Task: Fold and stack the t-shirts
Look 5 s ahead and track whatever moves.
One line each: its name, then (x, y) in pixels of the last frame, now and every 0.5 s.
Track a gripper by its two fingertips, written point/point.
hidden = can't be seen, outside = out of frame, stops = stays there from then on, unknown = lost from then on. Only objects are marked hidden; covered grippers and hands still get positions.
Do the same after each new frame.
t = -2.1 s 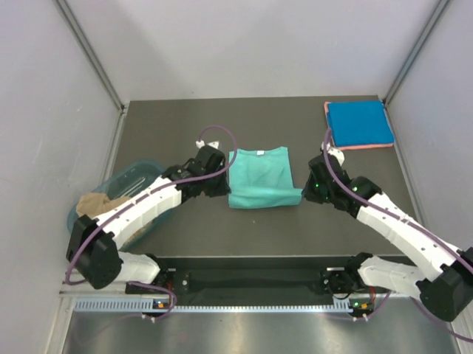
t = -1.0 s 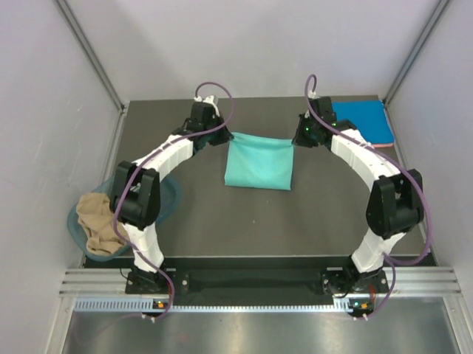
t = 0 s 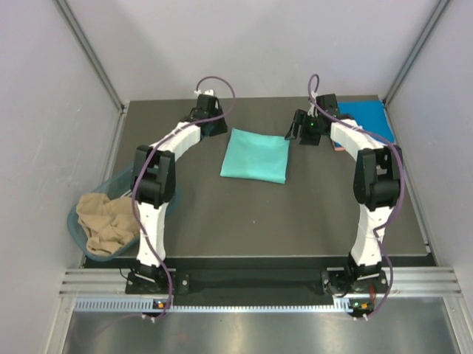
turquoise t-shirt: (256, 156) (256, 156) (256, 157) (254, 171) (251, 177) (249, 178) (250, 179) (252, 184) (254, 189) stops
robot's left gripper: (222, 131)/(227, 129) (225, 156)/(230, 155) (225, 162)/(225, 162) (224, 183)/(224, 183) (212, 186)/(217, 185) (223, 163)/(227, 162) (213, 163)/(217, 162) (212, 157)/(217, 157) (226, 180)/(231, 180) (220, 193)/(225, 193) (214, 192)/(219, 191)
robot's right gripper: (285, 139)/(298, 143) (281, 166)/(292, 167) (282, 177)/(284, 177) (290, 195)/(290, 195) (293, 194)/(299, 195) (283, 177)/(293, 178) (278, 188)/(285, 188) (283, 207)/(283, 207) (290, 196)/(295, 197) (279, 170)/(280, 170) (285, 167)/(288, 169)

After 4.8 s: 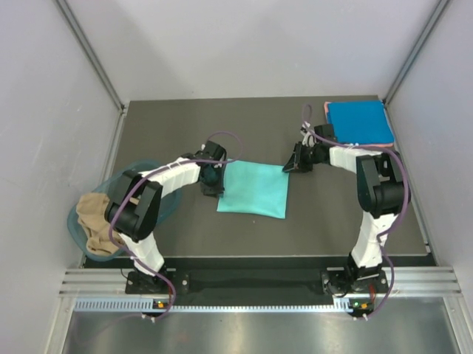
turquoise t-shirt: (254, 189) (254, 188) (253, 187) (253, 187) (253, 187) (253, 187) (255, 187) (269, 181) (292, 156) (314, 146) (331, 133)
robot's left gripper: (216, 196)/(221, 196) (220, 179)/(225, 179) (221, 184)/(226, 184) (220, 185)/(225, 184) (220, 185)/(225, 184) (220, 185)/(225, 184) (221, 185)/(226, 184) (212, 167)/(219, 166) (214, 180)/(221, 180) (216, 179)/(223, 179) (219, 179)/(225, 179)
robot's right gripper: (283, 170)/(285, 170) (284, 163)/(297, 167) (276, 168)/(290, 171) (275, 169)/(288, 171) (274, 172)/(286, 175) (276, 175)/(285, 177) (283, 182)/(283, 182) (297, 168)/(297, 168) (312, 140)/(312, 140) (332, 127)/(332, 127) (358, 100)/(358, 100)

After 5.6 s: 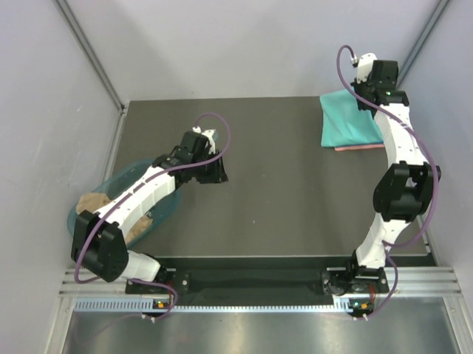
turquoise t-shirt: (351, 119) (350, 121) (352, 124) (356, 120) (359, 118) (359, 119) stops
robot's left gripper: (220, 180)/(228, 180) (221, 180)/(229, 180) (222, 181)/(229, 180) (222, 180)/(229, 180) (222, 181)/(230, 181) (223, 182)/(230, 182) (223, 182)/(231, 182) (223, 182)/(231, 182) (224, 182)/(232, 182) (226, 179)/(234, 179) (220, 159)/(229, 161)
robot's right gripper: (363, 101)/(363, 101) (367, 101)/(367, 101) (365, 107)/(365, 107) (371, 99)/(371, 99) (379, 97)/(379, 97) (378, 99)/(378, 99) (378, 101)/(378, 101) (381, 103)/(381, 103) (378, 104)/(389, 105) (371, 97)/(376, 98) (321, 130)/(345, 136)

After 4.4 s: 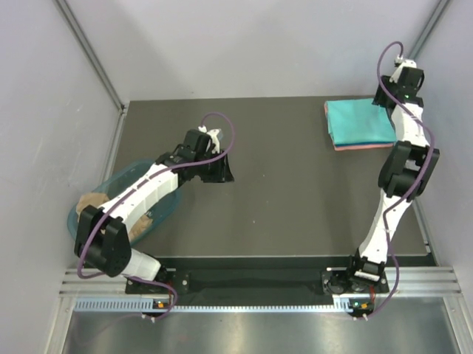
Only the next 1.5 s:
robot's left gripper: (225, 180)/(234, 180) (222, 164)/(231, 165) (204, 158)/(221, 162) (202, 169)/(222, 174)
robot's right gripper: (374, 99)/(384, 101) (335, 119)/(352, 123) (331, 163)/(355, 168) (332, 182)/(355, 189)

